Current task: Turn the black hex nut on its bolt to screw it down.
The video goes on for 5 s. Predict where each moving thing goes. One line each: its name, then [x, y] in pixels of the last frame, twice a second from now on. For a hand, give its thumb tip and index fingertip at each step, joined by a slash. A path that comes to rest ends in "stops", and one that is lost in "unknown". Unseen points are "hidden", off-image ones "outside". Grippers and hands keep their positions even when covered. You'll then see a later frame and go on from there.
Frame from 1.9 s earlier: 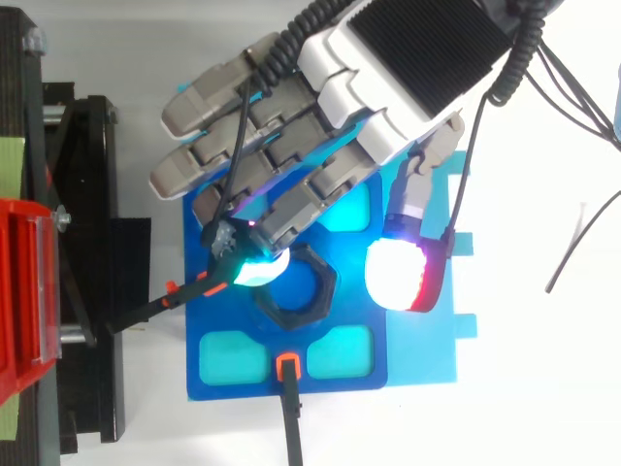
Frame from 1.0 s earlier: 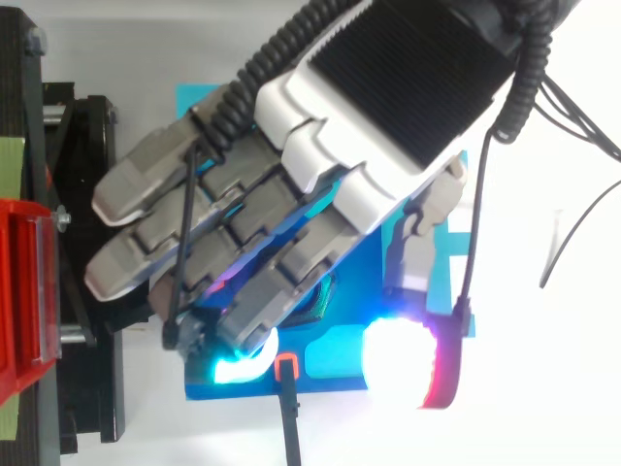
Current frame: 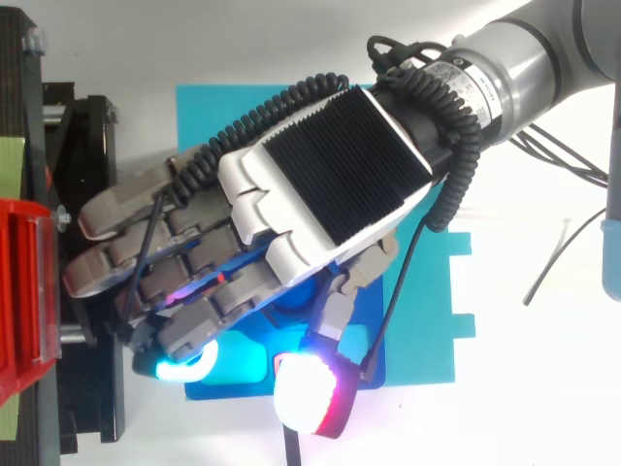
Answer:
five-fingered robot hand: [303, 395]/[177, 355] [316, 379]/[195, 340] [327, 363]/[211, 325] [332, 344]/[217, 307] [344, 314]/[229, 278] [359, 281]/[243, 245] [359, 274]/[230, 235] [342, 290]/[210, 247] [306, 341]/[179, 294] [292, 383]/[167, 336] [302, 392]/[180, 348]

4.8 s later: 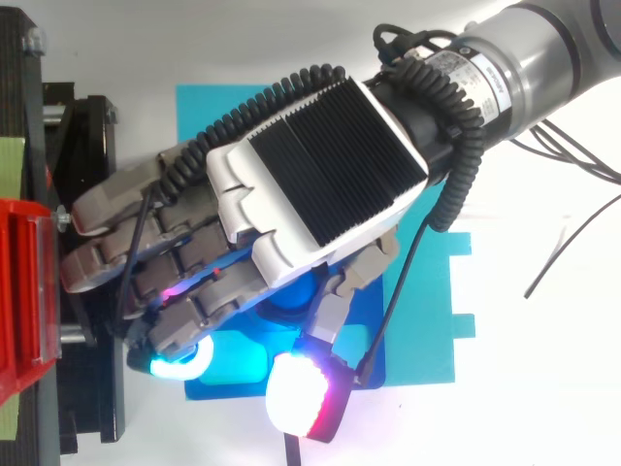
five-fingered robot hand: [296, 396]/[172, 351] [310, 386]/[193, 342] [316, 381]/[204, 337] [331, 380]/[219, 338] [337, 380]/[224, 340] [336, 390]/[219, 352] [343, 388]/[223, 351] [355, 374]/[232, 337] [365, 366]/[238, 329] [363, 383]/[232, 349] [360, 401]/[226, 368]

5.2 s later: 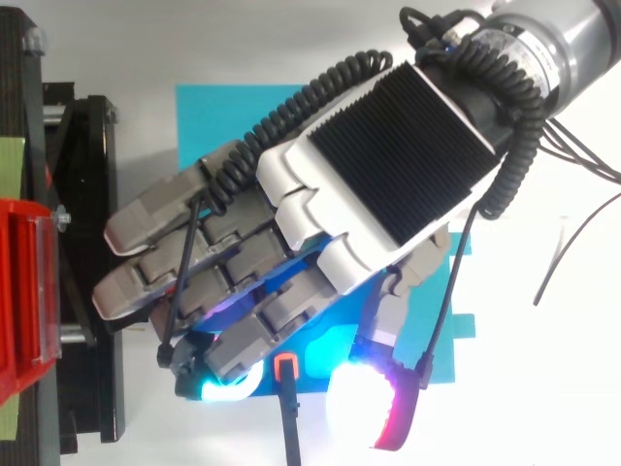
five-fingered robot hand: [359, 408]/[224, 376] [355, 396]/[228, 364] [357, 394]/[232, 364] [360, 394]/[236, 366] [359, 397]/[235, 372] [350, 405]/[229, 381] [342, 412]/[223, 390] [344, 409]/[225, 389] [344, 401]/[225, 382] [340, 402]/[221, 383] [336, 395]/[219, 374]

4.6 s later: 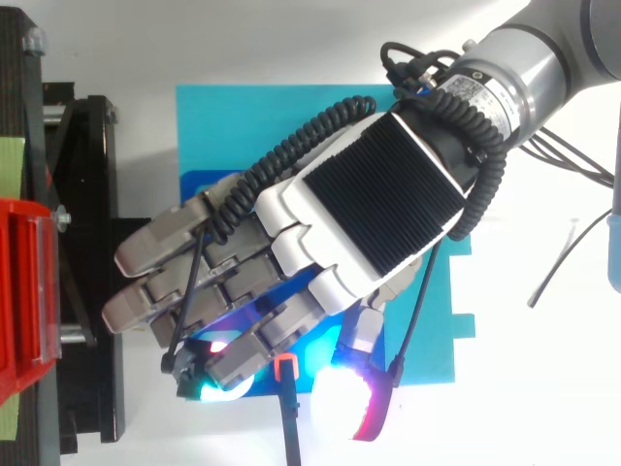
five-fingered robot hand: [340, 403]/[220, 383] [336, 393]/[219, 372] [330, 390]/[214, 367] [325, 386]/[210, 361] [319, 382]/[205, 356] [322, 384]/[206, 362] [325, 386]/[207, 367] [328, 381]/[210, 363] [332, 363]/[215, 343] [339, 333]/[225, 311] [355, 298]/[240, 273]

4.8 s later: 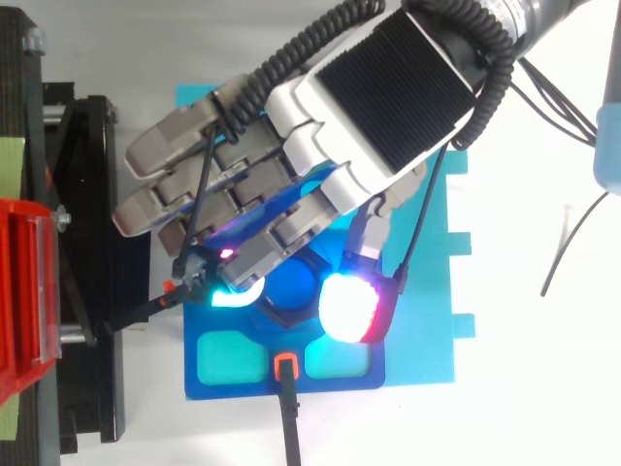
five-fingered robot hand: [346, 310]/[233, 285] [367, 281]/[251, 253] [373, 304]/[249, 279] [330, 389]/[201, 366] [316, 415]/[190, 396] [321, 411]/[199, 395] [327, 402]/[206, 385] [335, 385]/[216, 365] [343, 360]/[226, 340] [358, 345]/[237, 323] [370, 324]/[245, 303]

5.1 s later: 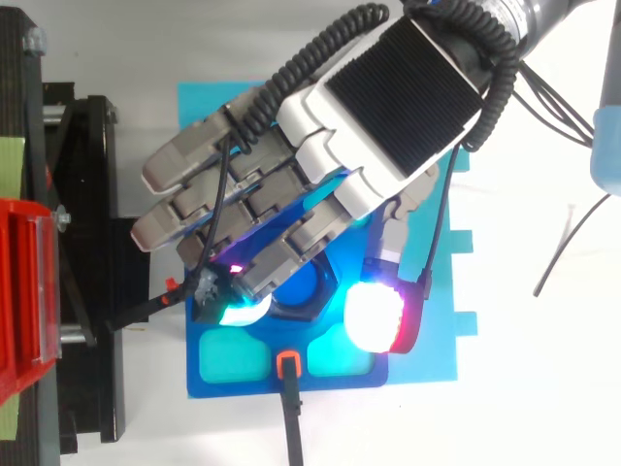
five-fingered robot hand: [372, 319]/[246, 298] [390, 275]/[259, 246] [377, 298]/[243, 267] [365, 320]/[226, 287] [350, 356]/[208, 324] [333, 405]/[191, 377] [339, 395]/[203, 367] [343, 380]/[213, 352] [358, 354]/[229, 328] [366, 343]/[237, 317] [363, 351]/[233, 329]

